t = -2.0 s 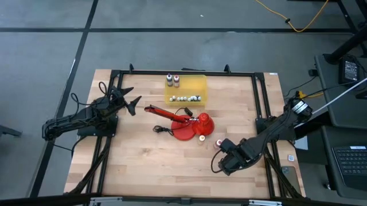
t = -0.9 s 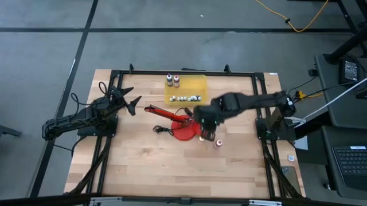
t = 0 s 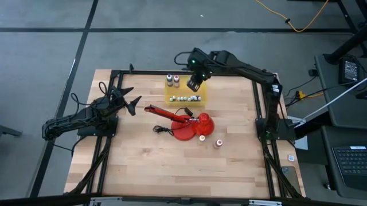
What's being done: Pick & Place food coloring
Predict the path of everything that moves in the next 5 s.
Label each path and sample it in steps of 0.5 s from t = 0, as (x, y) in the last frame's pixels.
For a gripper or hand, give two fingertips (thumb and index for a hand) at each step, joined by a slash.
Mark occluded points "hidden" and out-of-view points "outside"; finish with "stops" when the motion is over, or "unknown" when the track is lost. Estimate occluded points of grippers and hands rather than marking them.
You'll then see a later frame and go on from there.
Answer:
robot's right gripper: (194, 80)/(196, 76) (196, 78)/(199, 75) (199, 80)/(201, 77) (200, 80)/(203, 76) (196, 75)/(202, 69) (196, 76)/(202, 63) (212, 97)/(224, 87) (215, 127)/(227, 117) (214, 143)/(224, 133) (211, 150)/(220, 140) (213, 150)/(221, 141)

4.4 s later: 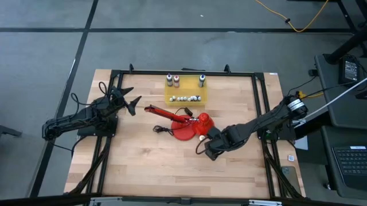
human hand: outside outside outside outside outside outside outside (202, 205)/(211, 201) (200, 201)/(210, 195) (202, 202)/(214, 192) (204, 204)/(216, 191)
robot's right gripper: (210, 149)/(220, 139) (212, 150)/(221, 140) (214, 148)/(219, 143) (218, 140)/(221, 136) (215, 118)/(218, 114) (199, 89)/(201, 85) (193, 76)/(196, 72) (194, 79)/(196, 76) (193, 81)/(195, 78) (192, 83)/(198, 75) (192, 77)/(198, 67)

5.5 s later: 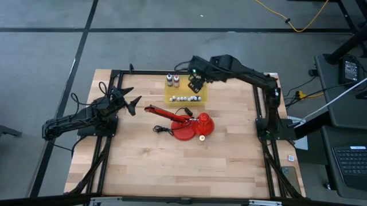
robot's right gripper: (196, 79)/(205, 70) (198, 109)/(210, 102) (204, 135)/(217, 130) (198, 138)/(211, 136) (194, 138)/(207, 136) (192, 138)/(205, 136) (193, 138)/(203, 137) (195, 139)/(201, 138) (197, 139)/(201, 137) (191, 127)/(195, 124) (191, 101)/(194, 97)

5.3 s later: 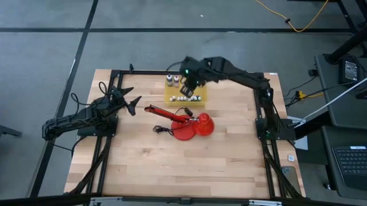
robot's right gripper: (187, 83)/(190, 79) (188, 76)/(190, 72) (185, 79)/(187, 76) (185, 82)/(187, 78) (184, 82)/(188, 75) (180, 70)/(186, 59) (180, 67)/(190, 52) (194, 80)/(205, 65) (208, 89)/(219, 77) (217, 91)/(225, 81) (226, 91)/(235, 84)

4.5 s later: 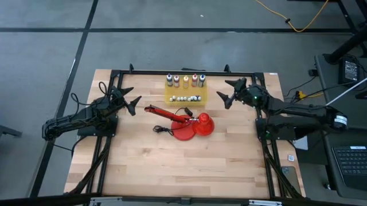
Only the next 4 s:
robot's right gripper: (217, 91)/(225, 81) (226, 91)/(235, 84) (227, 95)/(236, 87) (228, 102)/(237, 94) stops

